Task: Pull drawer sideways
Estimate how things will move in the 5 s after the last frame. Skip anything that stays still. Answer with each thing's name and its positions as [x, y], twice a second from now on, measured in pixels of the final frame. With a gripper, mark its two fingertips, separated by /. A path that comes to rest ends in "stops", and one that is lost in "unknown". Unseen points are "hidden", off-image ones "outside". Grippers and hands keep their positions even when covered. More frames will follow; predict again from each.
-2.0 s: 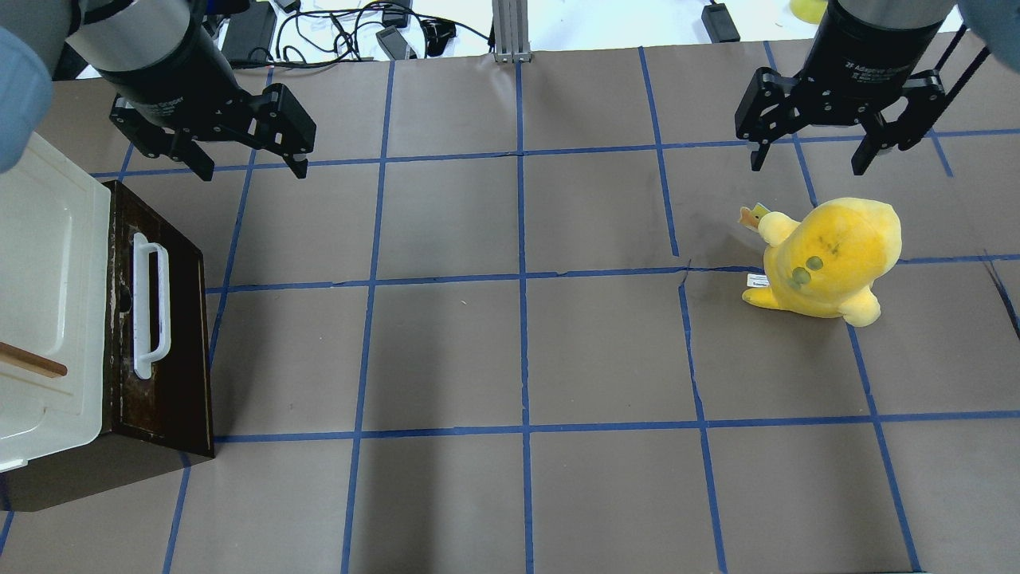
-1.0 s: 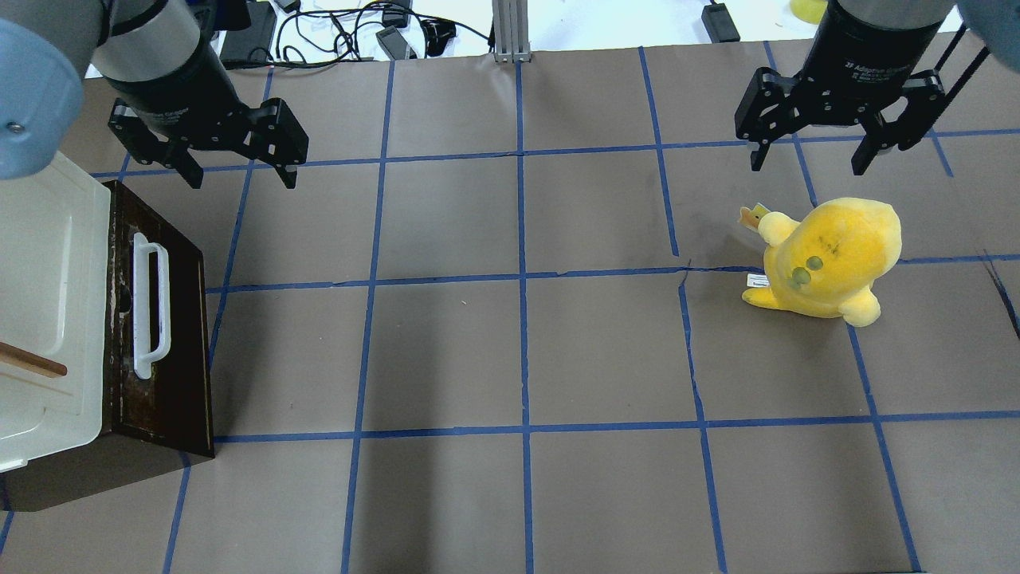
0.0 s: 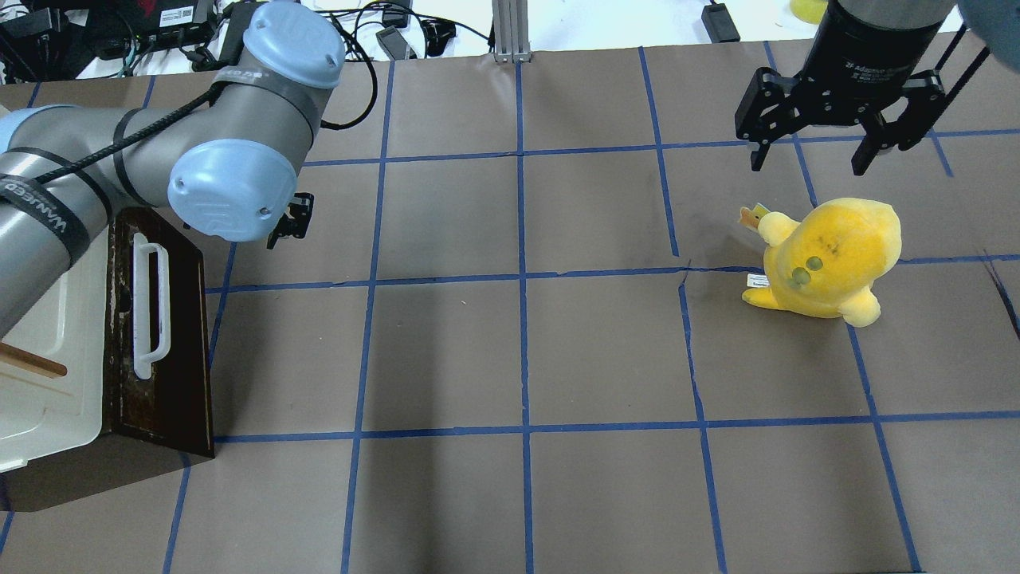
robot's left gripper: [193, 225]/[268, 241] [161, 247]/[229, 278] [151, 259]/[211, 292] [151, 253]/[198, 286] [148, 257]/[191, 290] [141, 267]/[179, 295] [138, 271]/[173, 296] [142, 277]/[167, 295] [145, 279]/[163, 292] stops

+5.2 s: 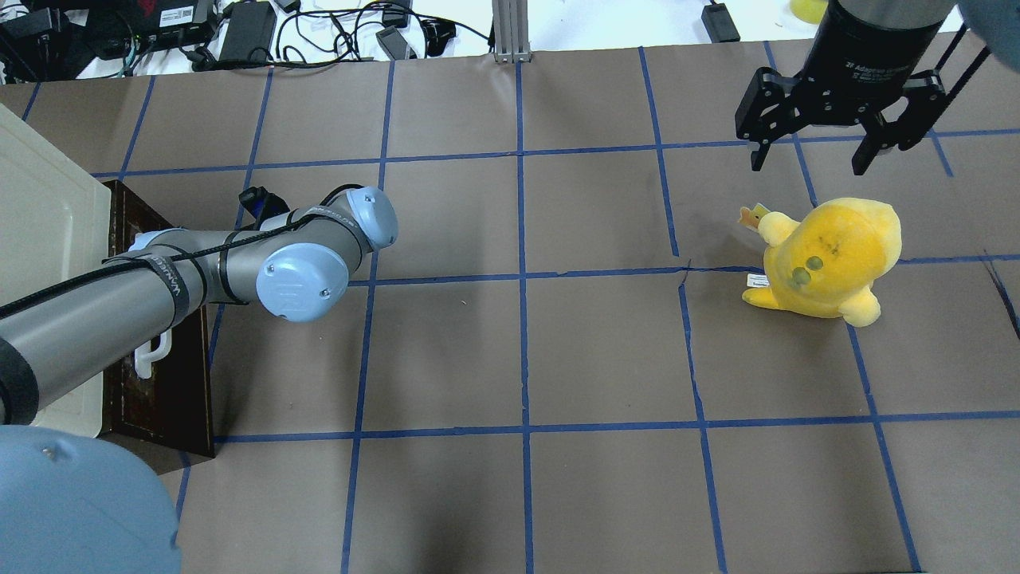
wooden drawer with white handle: [75, 316] [78, 314] [83, 313] [89, 311] [91, 311] [93, 311] [95, 310] [98, 308] stops
robot's left gripper: [151, 282]/[164, 292] [155, 281]/[168, 290] [157, 277]/[170, 286] [166, 273]/[179, 282] [168, 270]/[181, 280] [171, 269]/[183, 279] [172, 267]/[185, 277] [177, 264]/[190, 274] [179, 260]/[191, 269] [180, 263]/[193, 273] [179, 264]/[195, 277]

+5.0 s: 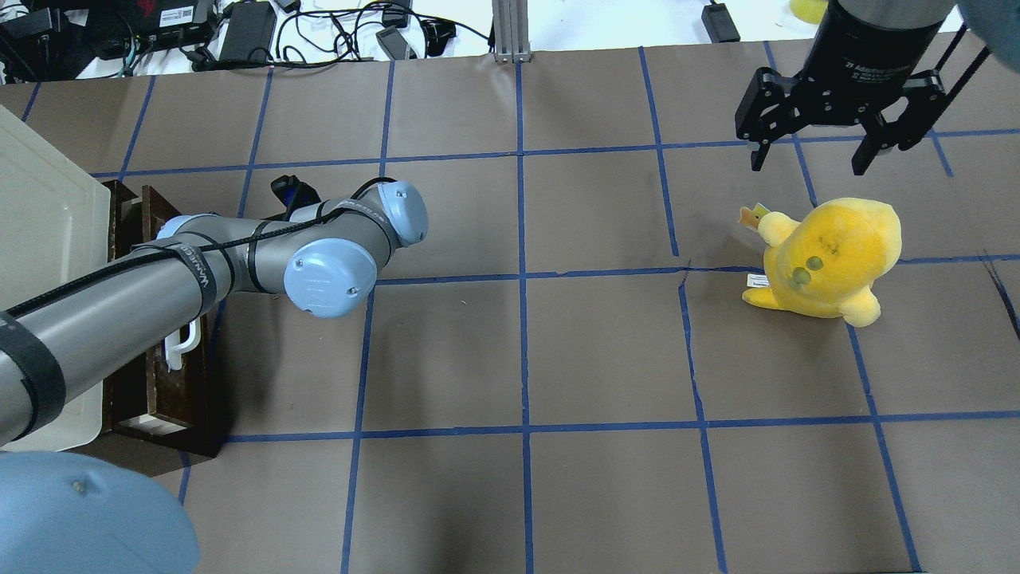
robot's left gripper: [179, 265]/[195, 277] [180, 267]/[196, 280] [182, 267]/[196, 278] [183, 267]/[195, 276] [184, 264]/[196, 274] [191, 262]/[203, 272] [196, 254]/[206, 263] [200, 255]/[206, 261] [198, 246]/[218, 262] [201, 240]/[250, 273] [198, 257]/[246, 289]

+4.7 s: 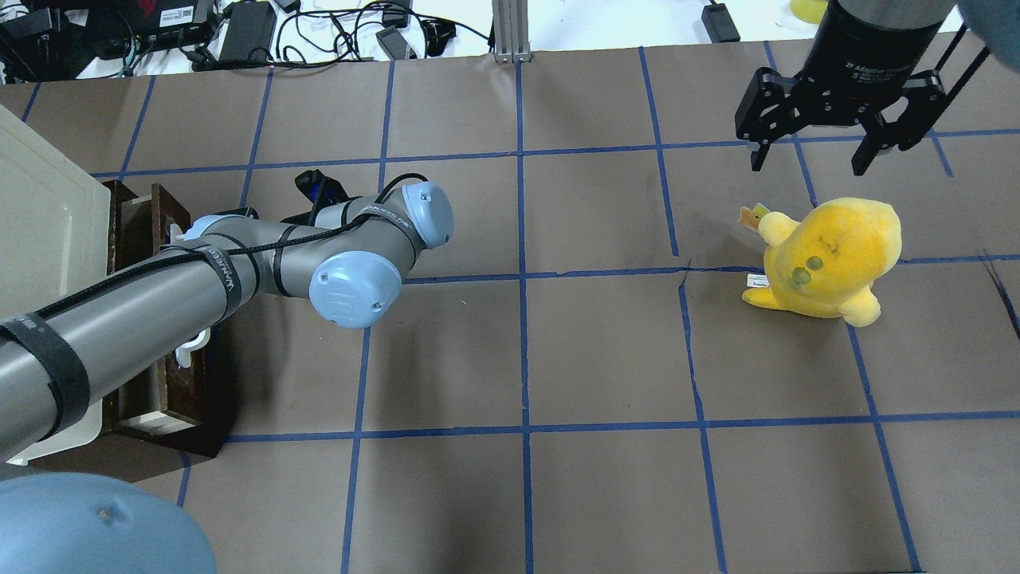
robot's left gripper: [200, 250]/[249, 283] [196, 266]/[240, 295] [195, 275]/[227, 296] [197, 280]/[216, 292] [192, 280]/[211, 292] [182, 279]/[201, 291] [182, 279]/[201, 291] [185, 279]/[203, 291] [188, 280]/[200, 288] stops

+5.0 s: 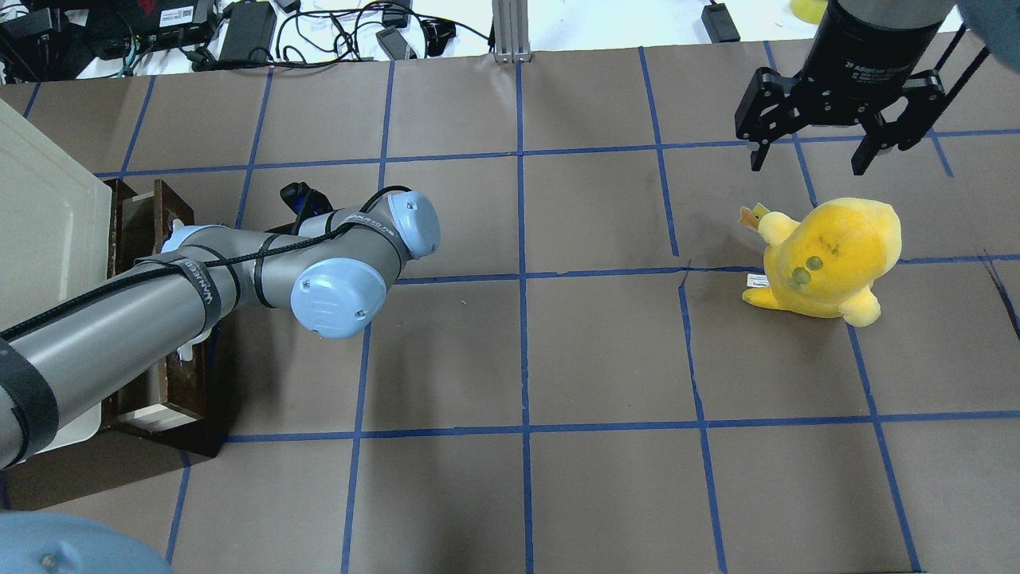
robot's left gripper: [193, 275]/[205, 284] [199, 265]/[211, 273] [211, 262]/[217, 266] [215, 262]/[221, 267] [208, 257]/[238, 274] [197, 247]/[249, 276] [189, 259]/[239, 281] [191, 263]/[235, 282] [198, 268]/[224, 279] [202, 272]/[216, 277] [204, 272]/[214, 276]

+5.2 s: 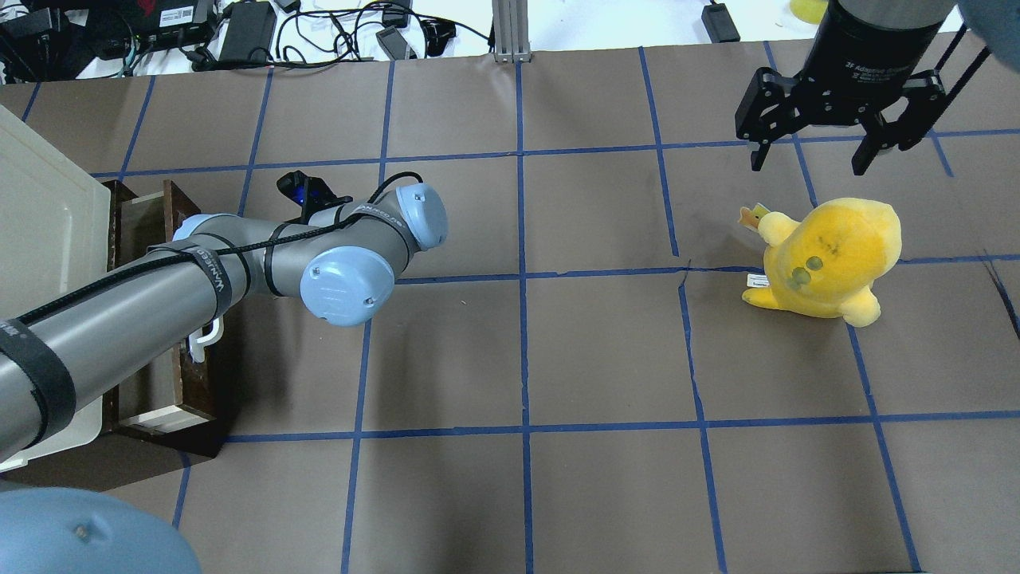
wooden drawer with white handle: [126, 308] [129, 306] [139, 304] [146, 303] [153, 302] [157, 300] [162, 300] stops
robot's left gripper: [204, 272]/[215, 276] [208, 270]/[218, 274] [218, 265]/[228, 269] [226, 261]/[236, 266] [232, 260]/[242, 264] [237, 254]/[247, 259] [239, 254]/[249, 259] [241, 252]/[255, 259] [236, 247]/[262, 261] [255, 238]/[284, 253] [292, 233]/[332, 243]

